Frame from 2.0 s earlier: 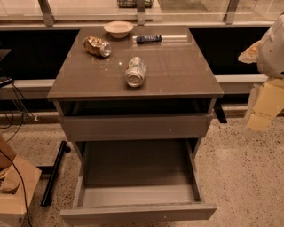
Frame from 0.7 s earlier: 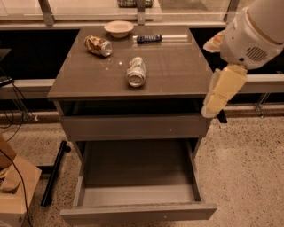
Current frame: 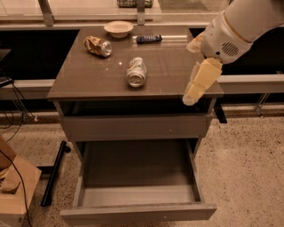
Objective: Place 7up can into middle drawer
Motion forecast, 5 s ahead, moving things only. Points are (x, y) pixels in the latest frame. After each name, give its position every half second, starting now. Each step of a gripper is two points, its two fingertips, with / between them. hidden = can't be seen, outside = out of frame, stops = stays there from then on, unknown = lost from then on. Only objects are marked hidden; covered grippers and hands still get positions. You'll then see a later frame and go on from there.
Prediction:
silver and green 7up can: (137, 72) (136, 72) (136, 72) (136, 72) (135, 72) (135, 72) (135, 72) (135, 72) (133, 70) (129, 68) (126, 66)
robot gripper with yellow fingers: (188, 102)/(188, 47) (183, 97)/(184, 45) (174, 95)/(178, 47) (162, 94)/(171, 49) (150, 93)/(164, 52) (140, 92)/(154, 55) (129, 90)/(144, 58) (125, 89)/(139, 59) (122, 86)/(136, 60) (120, 81)/(132, 62) (120, 78)/(130, 63)

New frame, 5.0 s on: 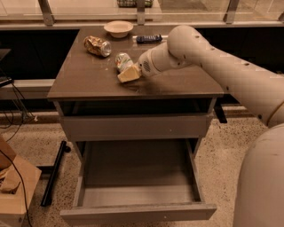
silver and green 7up can: (126, 66) (127, 63) (128, 65) (130, 69) (132, 73) (137, 98) (140, 126) (134, 142) (133, 147) (134, 154) (138, 164)
robot gripper with yellow fingers: (120, 78)/(130, 63) (124, 75)/(133, 60) (129, 78)/(137, 61) (134, 83)/(142, 63) (139, 89)/(147, 65) (147, 113)/(152, 88) (150, 140)/(154, 114) (141, 155)/(148, 132) (138, 159)/(146, 139) (139, 165)/(147, 146) (142, 174)/(149, 157)

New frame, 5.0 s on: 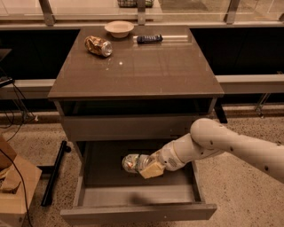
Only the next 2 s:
silver and green 7up can: (138, 164) (145, 170) (148, 176) (150, 181) (150, 184)
robot gripper with yellow fingers: (142, 174)/(149, 157) (147, 180)/(154, 164) (149, 185)/(156, 171) (149, 191)/(158, 177) (146, 196)/(158, 181)

